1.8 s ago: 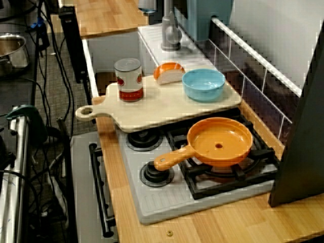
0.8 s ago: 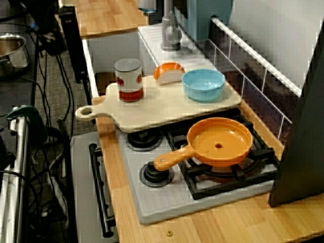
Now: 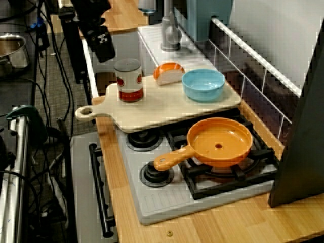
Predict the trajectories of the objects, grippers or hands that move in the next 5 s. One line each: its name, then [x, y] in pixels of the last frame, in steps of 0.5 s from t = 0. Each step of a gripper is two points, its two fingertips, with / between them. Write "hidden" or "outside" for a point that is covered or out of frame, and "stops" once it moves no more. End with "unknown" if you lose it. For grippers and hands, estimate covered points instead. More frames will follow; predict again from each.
black robot gripper: [107, 60]/[96, 51] [107, 58]/[96, 52] [99, 74]/[88, 69] [116, 86]/[102, 77] [126, 76]/[111, 69] [128, 73]/[113, 65] [129, 72]/[114, 64] [129, 72]/[114, 64] [128, 73]/[113, 65] [132, 82]/[118, 73] [137, 101]/[125, 90]

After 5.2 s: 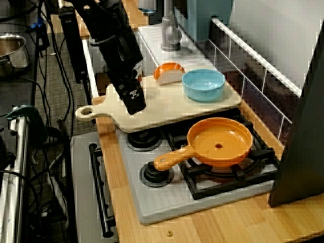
red and white tin can: [129, 80] [129, 79] [130, 78] [130, 76] [131, 72] [129, 68] [127, 75] hidden hidden hidden hidden
black robot gripper: [138, 112]/[128, 100] [140, 109]/[132, 99] [143, 105]/[136, 97] [144, 95]/[138, 89] [141, 79]/[136, 74] [139, 75]/[135, 71] [144, 69]/[139, 64] [149, 67]/[140, 61] [155, 65]/[141, 57] [161, 65]/[146, 56] [166, 66]/[151, 58]

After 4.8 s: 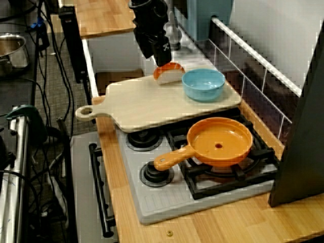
orange and white toy sushi: [169, 73] [169, 73] [169, 73] [169, 73] [169, 73] [169, 73] [169, 73] [169, 73] [168, 73] [166, 66] [162, 59]
black robot gripper: [165, 65]/[149, 57] [167, 69]/[153, 60] [169, 71]/[156, 62] [170, 70]/[157, 61] [170, 70]/[158, 62] [172, 75]/[159, 66] [174, 80]/[161, 71] [174, 79]/[163, 71] [172, 78]/[164, 71] [169, 72]/[161, 65] [165, 65]/[157, 58]

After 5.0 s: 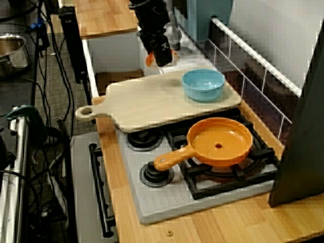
orange and white toy sushi: [162, 59] [165, 61] [174, 61] [182, 61] [191, 61] [200, 73] [205, 80] stops
black robot gripper: [165, 65]/[157, 58] [168, 67]/[160, 60] [177, 67]/[169, 59] [186, 66]/[177, 59] [195, 66]/[185, 59] [196, 68]/[183, 61] [194, 68]/[178, 62] [184, 63]/[170, 57] [173, 62]/[161, 56] [166, 71]/[156, 62] [161, 79]/[155, 68]

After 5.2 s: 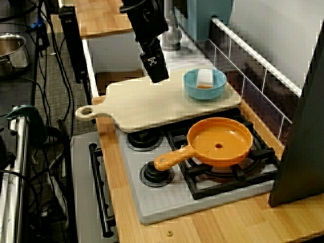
orange frying pan: [212, 144] [212, 144] [212, 144] [212, 144] [212, 144] [212, 144] [212, 144] [212, 144] [210, 143] [205, 139] [200, 134]
black robot gripper: [161, 80]/[156, 69] [159, 97]/[161, 81] [159, 114]/[165, 96] [173, 117]/[172, 100] [186, 119]/[180, 104] [199, 121]/[187, 107] [205, 124]/[190, 110] [206, 133]/[192, 119] [206, 136]/[193, 123] [202, 131]/[193, 121] [199, 125]/[193, 118]

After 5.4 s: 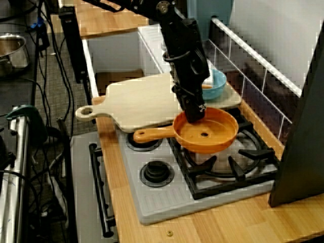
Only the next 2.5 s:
orange frying pan: [196, 131] [193, 118] [189, 99] [183, 79] [169, 66] [157, 63]
black robot gripper: [196, 120]/[193, 116] [193, 108]/[189, 103] [189, 91]/[185, 86] [182, 73]/[178, 68] [169, 61]/[166, 57] [157, 58]/[154, 54]

